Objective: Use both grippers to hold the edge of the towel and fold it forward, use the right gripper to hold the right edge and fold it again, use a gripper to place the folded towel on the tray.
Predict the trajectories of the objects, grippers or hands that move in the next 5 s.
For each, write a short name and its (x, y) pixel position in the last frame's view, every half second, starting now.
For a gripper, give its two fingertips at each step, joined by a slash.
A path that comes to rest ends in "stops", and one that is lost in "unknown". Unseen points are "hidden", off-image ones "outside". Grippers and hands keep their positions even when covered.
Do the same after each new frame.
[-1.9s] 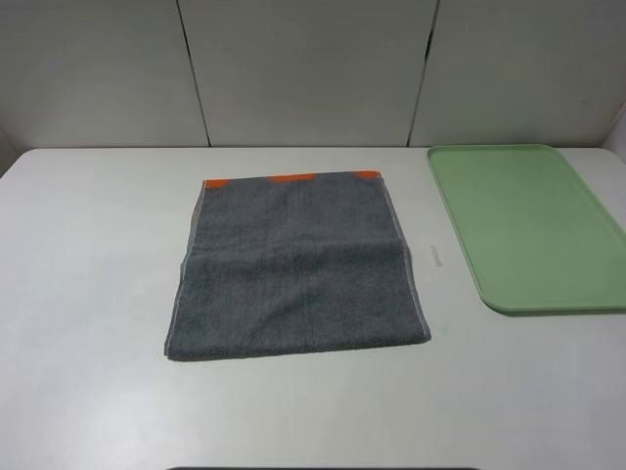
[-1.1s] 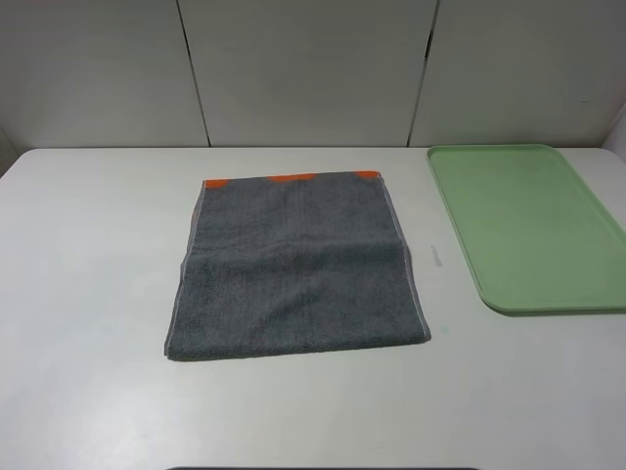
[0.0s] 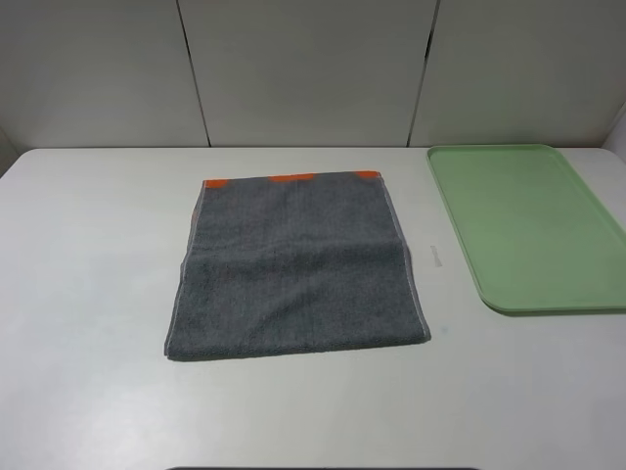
left gripper: outside outside outside (58, 259)/(47, 251) (108, 289)/(86, 266) (168, 333)/(150, 295) (193, 363)/(191, 316) (187, 379)/(193, 327) (182, 388)/(194, 333) (181, 386)/(196, 332) (180, 383)/(198, 331)
right gripper: outside outside (618, 225)/(620, 211) (516, 245)/(520, 232) (427, 290)/(451, 261) (389, 340)/(412, 296) (389, 359)/(393, 313) (400, 362)/(396, 314) (407, 365)/(398, 316) (408, 369)/(396, 319) (410, 373)/(395, 322)

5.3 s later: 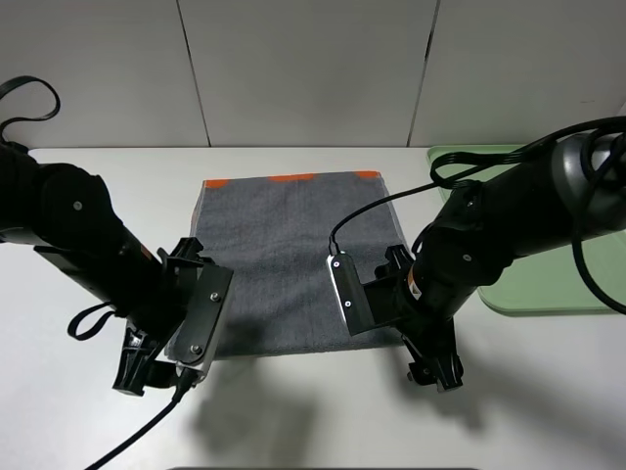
grey towel with orange pattern: (296, 262) (296, 262) (296, 262) (296, 263) (291, 266) (287, 269) (286, 270) (286, 270) (285, 273) (288, 281) (291, 290)
left gripper: (179, 382)/(200, 330) (189, 379)/(203, 327) (199, 386)/(207, 334) (202, 388)/(207, 340) (200, 375)/(203, 344) (197, 362)/(199, 349) (197, 357)/(198, 351) (197, 357)/(197, 351) (193, 359)/(193, 352) (178, 365)/(179, 359) (163, 372)/(165, 365)
right gripper: (411, 376)/(394, 324) (411, 376)/(394, 324) (411, 376)/(394, 324) (408, 373)/(393, 324) (395, 357)/(385, 326) (382, 342)/(378, 328) (376, 335)/(374, 328) (374, 333)/(372, 326) (379, 335)/(377, 329) (394, 343)/(393, 336) (409, 350)/(409, 343)

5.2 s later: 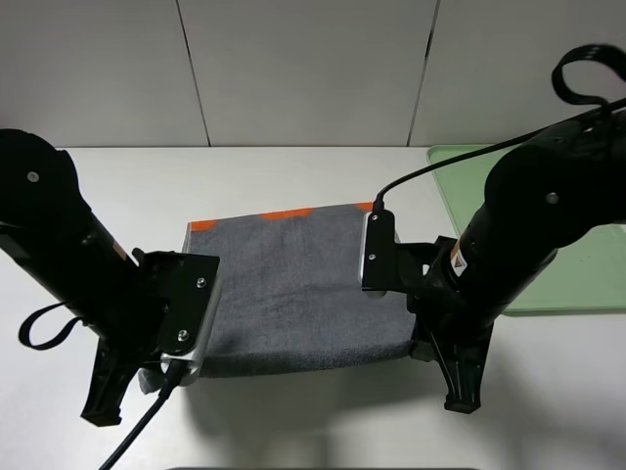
grey towel with orange pattern: (292, 293) (297, 294) (296, 289) (293, 283) (292, 282) (291, 281) (289, 277) (286, 267) (284, 263) (286, 263) (292, 265)
left gripper: (158, 374)/(160, 367) (145, 365)/(147, 358) (132, 344)/(134, 338) (130, 299)/(132, 293) (138, 282)/(140, 276) (149, 274)/(150, 268) (166, 254)/(167, 248) (182, 228)/(182, 222) (189, 224)/(189, 218) (198, 222)/(197, 212) (198, 228)/(197, 201)
right gripper: (414, 352)/(414, 346) (424, 346)/(425, 339) (416, 315)/(417, 308) (400, 279)/(401, 272) (392, 262)/(394, 256) (387, 251)/(388, 245) (379, 237)/(380, 231) (370, 222)/(371, 216) (365, 221)/(366, 215) (365, 227)/(366, 217) (378, 236)/(379, 205)

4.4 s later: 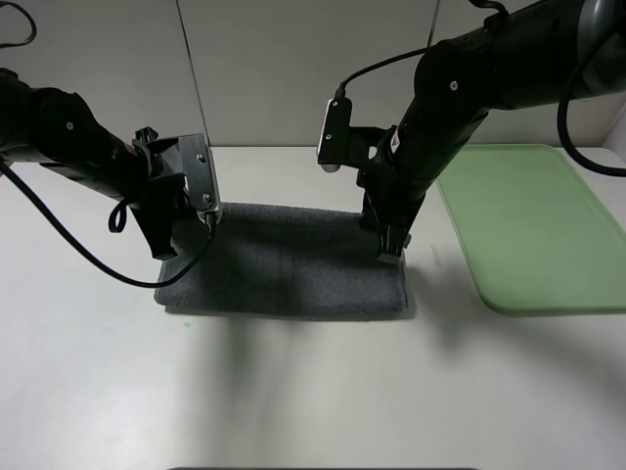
left gripper: (198, 220)/(197, 214) (198, 227)/(197, 204) (199, 229)/(197, 197) (201, 228)/(197, 194) (185, 221)/(172, 190) (137, 228)/(108, 198) outside outside outside outside outside
right gripper: (363, 225)/(364, 219) (376, 235)/(377, 208) (379, 237)/(382, 200) (379, 236)/(382, 198) (376, 238)/(388, 201) (363, 245)/(393, 213) (351, 251)/(393, 224) (345, 254)/(391, 230) (341, 247)/(393, 225) (335, 236)/(395, 218) (329, 225)/(398, 211)

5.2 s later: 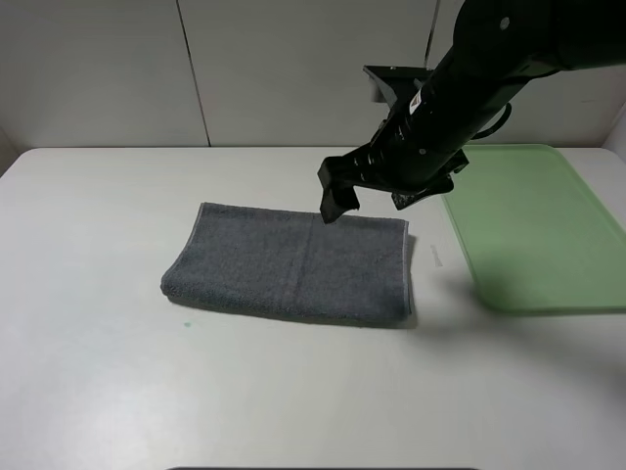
grey towel with orange pattern: (292, 265) (292, 265) (292, 265) (292, 265) (292, 265) (299, 265) (306, 264) (320, 264) (338, 263) (356, 262) (372, 258)
right gripper: (327, 220)/(399, 208) (341, 242)/(413, 239) (361, 257)/(431, 257) (367, 269)/(435, 269) (369, 282)/(434, 279) (382, 281)/(409, 280) (390, 277)/(399, 276) (401, 266)/(409, 265) (418, 253)/(426, 252) (434, 240)/(442, 239) (438, 230)/(446, 228)

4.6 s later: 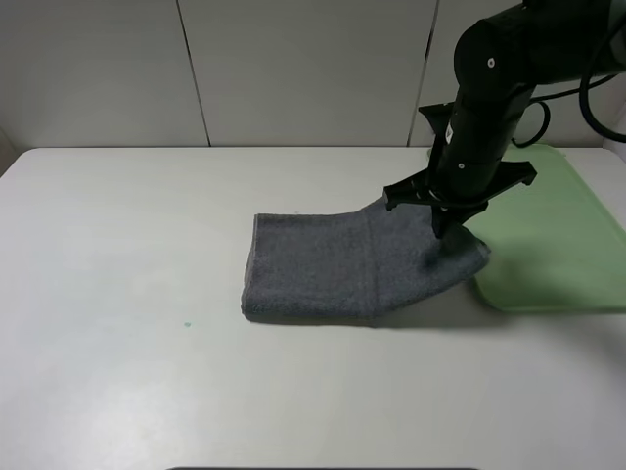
grey towel with orange pattern: (361, 260) (374, 258) (388, 255) (377, 257) (364, 260) (352, 264) (348, 266) (345, 266) (343, 266) stops
right gripper: (437, 237)/(445, 235) (439, 228)/(446, 226) (440, 219)/(447, 217) (406, 224)/(413, 222) (383, 225)/(390, 223) (359, 233)/(365, 231) (343, 245)/(349, 242) (324, 253)/(349, 245) (304, 260)/(352, 246) (284, 268)/(354, 247) (314, 253)/(384, 232)

